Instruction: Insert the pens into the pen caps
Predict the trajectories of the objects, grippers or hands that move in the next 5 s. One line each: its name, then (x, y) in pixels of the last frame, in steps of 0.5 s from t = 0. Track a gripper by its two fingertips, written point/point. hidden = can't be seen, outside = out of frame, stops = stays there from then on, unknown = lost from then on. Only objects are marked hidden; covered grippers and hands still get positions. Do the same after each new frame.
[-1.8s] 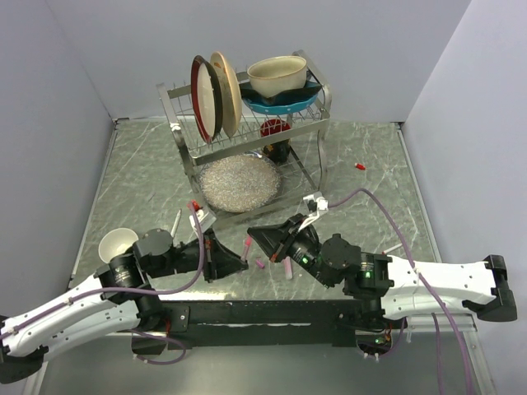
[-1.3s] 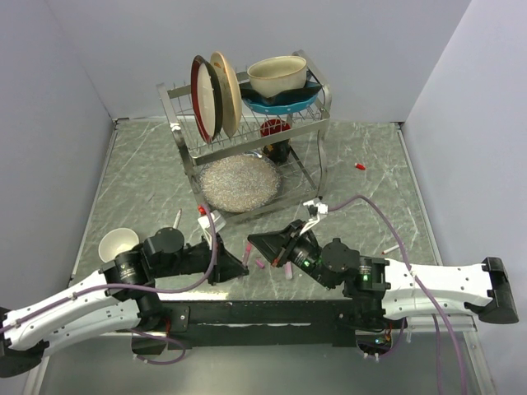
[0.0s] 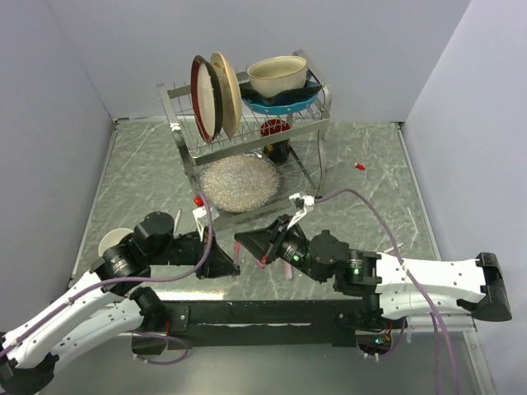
pink pen: (236, 255) (224, 216) (250, 245) (266, 255) (278, 261) (282, 262) stops
white pen with red tip: (393, 249) (393, 249) (393, 249) (393, 249) (393, 249) hidden (393, 249) (393, 249) (392, 249) (391, 249) (357, 237)
robot's left gripper: (239, 266)/(239, 267) (232, 229)/(232, 229) (254, 261)/(254, 261) (272, 267)/(273, 266) (272, 271)/(281, 269) (259, 253)/(283, 251) (223, 235)/(250, 240) (203, 227)/(231, 236) (205, 228)/(233, 239) (205, 229)/(233, 239) (199, 227)/(226, 237)
robot's right gripper: (236, 238)/(236, 238) (245, 246)/(256, 242) (283, 241)/(297, 242) (298, 237)/(310, 240) (301, 236)/(314, 239) (313, 216)/(329, 222) (355, 199)/(367, 212) (395, 228)/(400, 244) (393, 233)/(397, 246) (391, 247)/(393, 251) (368, 235)/(368, 235)

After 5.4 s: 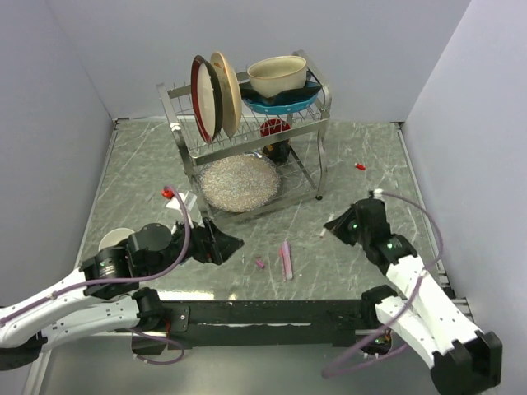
white pen with red tip: (326, 226) (293, 231) (280, 232) (278, 236) (275, 246) (271, 245) (256, 240) (233, 235) (211, 232) stops
robot's left gripper: (223, 235)/(243, 241) (268, 251)/(283, 255) (283, 248)/(284, 248) (283, 249)/(283, 249) (278, 248)/(282, 250) (277, 243)/(281, 246) (275, 245)/(275, 245) (230, 239)/(230, 239) (215, 236)/(215, 236) (216, 235)/(216, 236) (212, 232)/(212, 232)
robot's right gripper: (328, 226)/(328, 226) (287, 234)/(287, 234) (279, 236)/(279, 236) (276, 229)/(279, 230) (276, 224)/(276, 224) (274, 226)/(274, 226) (274, 220)/(284, 220) (355, 160)/(369, 170) (365, 152)/(381, 162) (355, 147)/(371, 154) (351, 154)/(365, 160)

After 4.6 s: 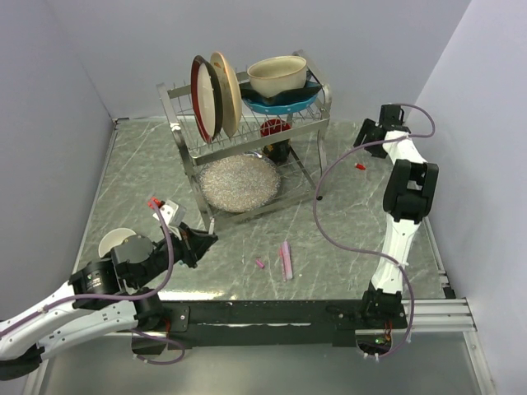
white pen with red tip: (211, 231) (207, 229) (204, 228) (203, 228) (203, 228) (199, 227) (197, 229) (197, 229) (197, 229) (203, 232) (231, 246)
red pen cap: (360, 166) (360, 166) (359, 167) (358, 168) (357, 169) (345, 196) (332, 237) (328, 243) (325, 247) (319, 245) (282, 230)
robot's left gripper: (216, 235)/(216, 235) (212, 232)/(212, 232) (209, 231)/(210, 231) (209, 231)/(209, 231) (209, 230)/(209, 231) (206, 230)/(206, 230) (203, 232)/(204, 232) (203, 232)/(204, 233) (203, 232)/(204, 233) (203, 233)/(203, 233) (244, 252)/(244, 252)
robot's right gripper: (355, 147)/(371, 154) (351, 156)/(364, 161) (353, 160)/(362, 164) (351, 166)/(360, 169) (355, 169)/(358, 170) (348, 194)/(348, 194) (332, 236)/(333, 236) (324, 247)/(327, 248) (322, 244)/(329, 246) (326, 243)/(326, 243) (278, 226)/(278, 226)

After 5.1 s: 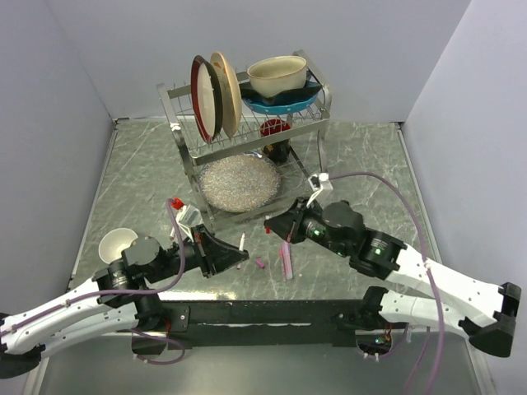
white pen with red tip: (241, 251) (240, 251) (239, 251) (238, 251) (237, 252) (237, 252) (237, 252) (237, 257) (237, 263) stops
red pen cap: (268, 225) (251, 221) (245, 220) (242, 222) (241, 224) (240, 222) (240, 223) (240, 232) (241, 240) (243, 242) (240, 239)
robot's left gripper: (248, 254)/(248, 254) (248, 255)/(248, 255) (246, 254)/(246, 255) (245, 254)/(245, 254) (244, 255)/(244, 255) (244, 255)/(244, 255) (245, 255)/(245, 255) (244, 257)/(244, 257) (244, 265)/(244, 265) stops
robot's right gripper: (268, 221)/(268, 221) (248, 215)/(249, 215) (245, 214)/(246, 214) (241, 217)/(242, 217) (242, 221)/(242, 220) (240, 217)/(241, 217) (239, 219)/(240, 219) (236, 229)/(237, 228) (240, 241)/(240, 241) (239, 244)/(240, 243) (233, 243)/(234, 242)

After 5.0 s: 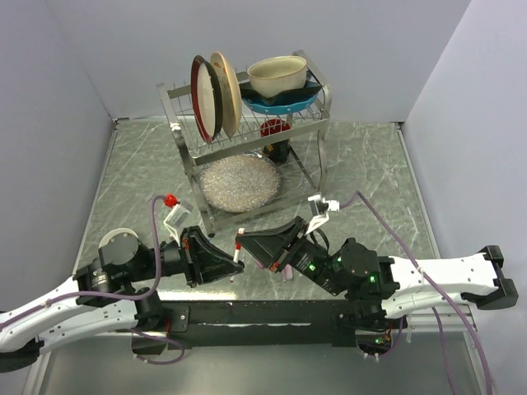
white pen with red tip: (236, 263) (244, 277) (285, 243) (301, 258) (299, 264) stops
red pen cap: (240, 239) (247, 249) (287, 222) (300, 240) (296, 248) stops
robot's left gripper: (244, 261)/(244, 262) (253, 251)/(254, 259) (234, 245)/(241, 260) (207, 244)/(226, 241) (193, 247)/(213, 238) (178, 239)/(200, 230) (187, 240)/(216, 238) (202, 216)/(224, 230) (183, 235)/(197, 253) (186, 244)/(198, 260) (185, 252)/(195, 264)
robot's right gripper: (233, 243)/(234, 242) (245, 245)/(247, 245) (289, 218)/(291, 218) (301, 245)/(303, 245) (296, 246)/(300, 246) (294, 240)/(305, 240) (297, 229)/(307, 230) (303, 226)/(312, 227) (308, 226)/(318, 227) stops

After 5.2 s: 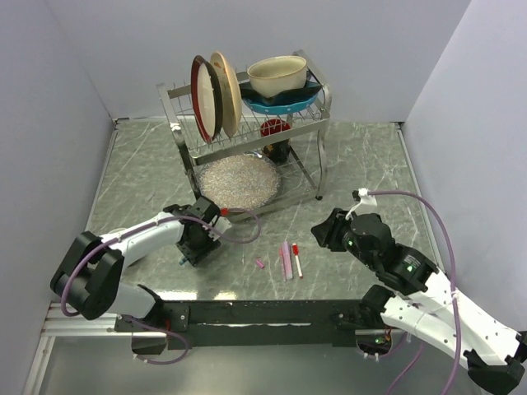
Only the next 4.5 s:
blue pen: (194, 251) (195, 252) (206, 254) (232, 240) (261, 233) (276, 232) (278, 231) (285, 230) (300, 228) (309, 231)
robot's left gripper: (185, 252)/(195, 264) (187, 257)/(194, 265) (201, 262)/(201, 262) (214, 257)/(214, 257) (259, 239)/(259, 239) (274, 243)/(274, 243) (273, 244)/(273, 244) (264, 232)/(273, 243) (160, 161)/(193, 156) (99, 168)/(124, 147)
robot's right gripper: (313, 228)/(322, 229) (315, 227)/(324, 228) (316, 228)/(325, 229) (308, 230)/(317, 231) (286, 236)/(293, 234) (273, 233)/(279, 231) (272, 229)/(272, 229) (282, 224)/(282, 224) (295, 225)/(295, 225) (305, 229)/(305, 229)

